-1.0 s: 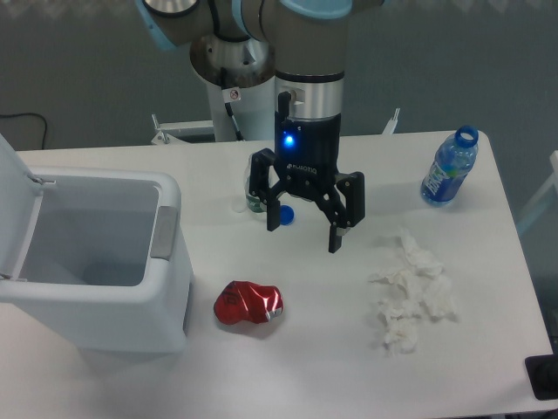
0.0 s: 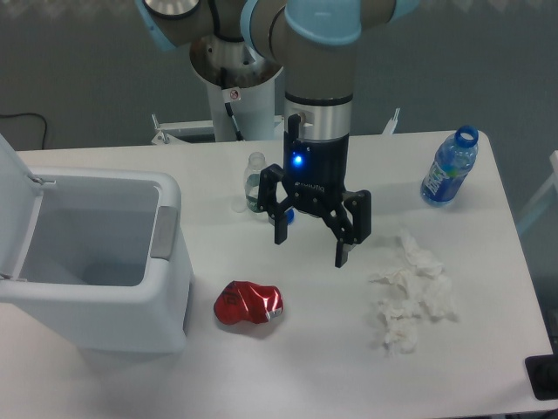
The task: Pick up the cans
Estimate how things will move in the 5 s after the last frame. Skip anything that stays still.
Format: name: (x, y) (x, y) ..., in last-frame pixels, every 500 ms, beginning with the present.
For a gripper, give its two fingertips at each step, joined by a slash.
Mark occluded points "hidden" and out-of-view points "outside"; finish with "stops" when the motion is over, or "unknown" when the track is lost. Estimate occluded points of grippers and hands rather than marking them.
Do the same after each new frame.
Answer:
gripper: (336, 265)/(281, 243) (318, 278)/(274, 249) (295, 306)/(268, 267) (297, 308)/(277, 268) (289, 313)/(271, 272) (286, 315)/(270, 274) (284, 315)/(268, 274) (283, 316)/(267, 275) (282, 318)/(267, 277) stops

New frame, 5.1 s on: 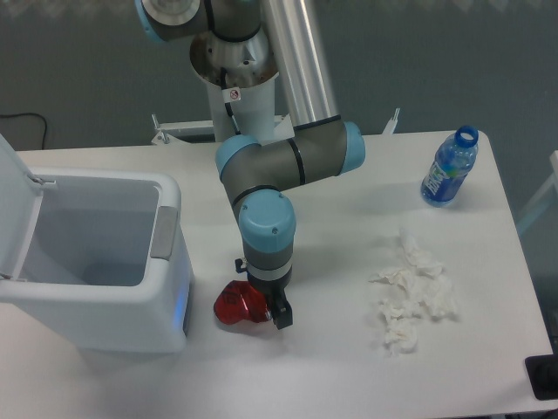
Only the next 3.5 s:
crushed red can: (248, 303) (248, 303) (248, 303) (246, 303) (245, 303) (244, 304) (244, 304) (271, 300)
gripper: (279, 319)/(264, 278) (279, 318)/(264, 279) (279, 316)/(265, 280) (278, 317)/(265, 284) (278, 316)/(265, 285) (277, 315)/(265, 287) (276, 311)/(267, 290) (302, 309)/(290, 287)

